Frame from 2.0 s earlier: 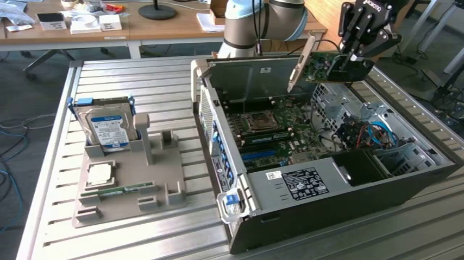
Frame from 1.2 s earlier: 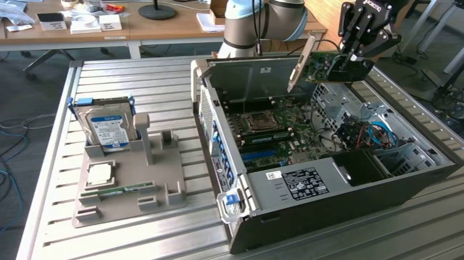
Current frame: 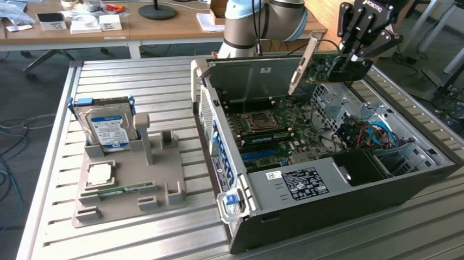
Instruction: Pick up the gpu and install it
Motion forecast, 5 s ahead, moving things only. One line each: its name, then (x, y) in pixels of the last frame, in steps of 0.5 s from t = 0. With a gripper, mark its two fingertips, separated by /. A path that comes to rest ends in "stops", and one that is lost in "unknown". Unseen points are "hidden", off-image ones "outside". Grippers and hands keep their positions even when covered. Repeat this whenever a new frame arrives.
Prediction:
graphics card: (332, 67) (332, 68) (331, 70) (329, 72) (329, 73) (328, 74) (327, 75) stops
gripper: (340, 63)/(345, 69) (340, 64)/(345, 69) (340, 65)/(345, 70) (337, 67)/(342, 72) (337, 67)/(342, 73) (337, 67)/(342, 73) (336, 68)/(341, 73) (335, 71)/(340, 76) stops

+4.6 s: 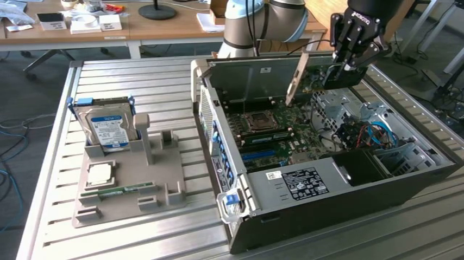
graphics card: (326, 77) (325, 78) (325, 79) (324, 80) (324, 82) (323, 82) stops
gripper: (335, 72)/(339, 77) (334, 73)/(339, 78) (333, 75)/(338, 80) (332, 76)/(337, 81) (332, 78)/(336, 83) (332, 78)/(336, 83) (331, 79)/(336, 84) stops

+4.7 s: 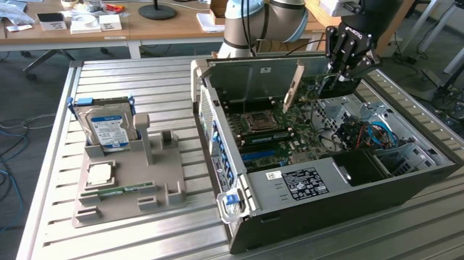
graphics card: (322, 85) (321, 86) (320, 88) (319, 89) (319, 90) (318, 92) (316, 93) (315, 94) (313, 96) (311, 97) (310, 99)
gripper: (330, 82)/(334, 87) (330, 82)/(334, 87) (329, 84)/(333, 89) (328, 85)/(333, 91) (328, 86)/(332, 92) (327, 88)/(331, 94) (326, 90)/(329, 95) (325, 90)/(328, 96) (323, 92)/(326, 97) (321, 94)/(324, 99) (320, 95)/(323, 100)

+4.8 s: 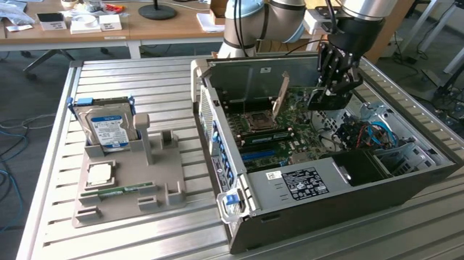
graphics card: (310, 98) (310, 100) (309, 101) (308, 103) (307, 104) (307, 104) (307, 105) (307, 105) (306, 106) stops
gripper: (320, 95)/(323, 100) (320, 95)/(323, 100) (320, 96)/(323, 101) (319, 98)/(322, 104) (318, 101)/(320, 106) (317, 101)/(320, 107) (317, 101)/(320, 107) (317, 102)/(320, 107) (316, 104)/(319, 109) stops

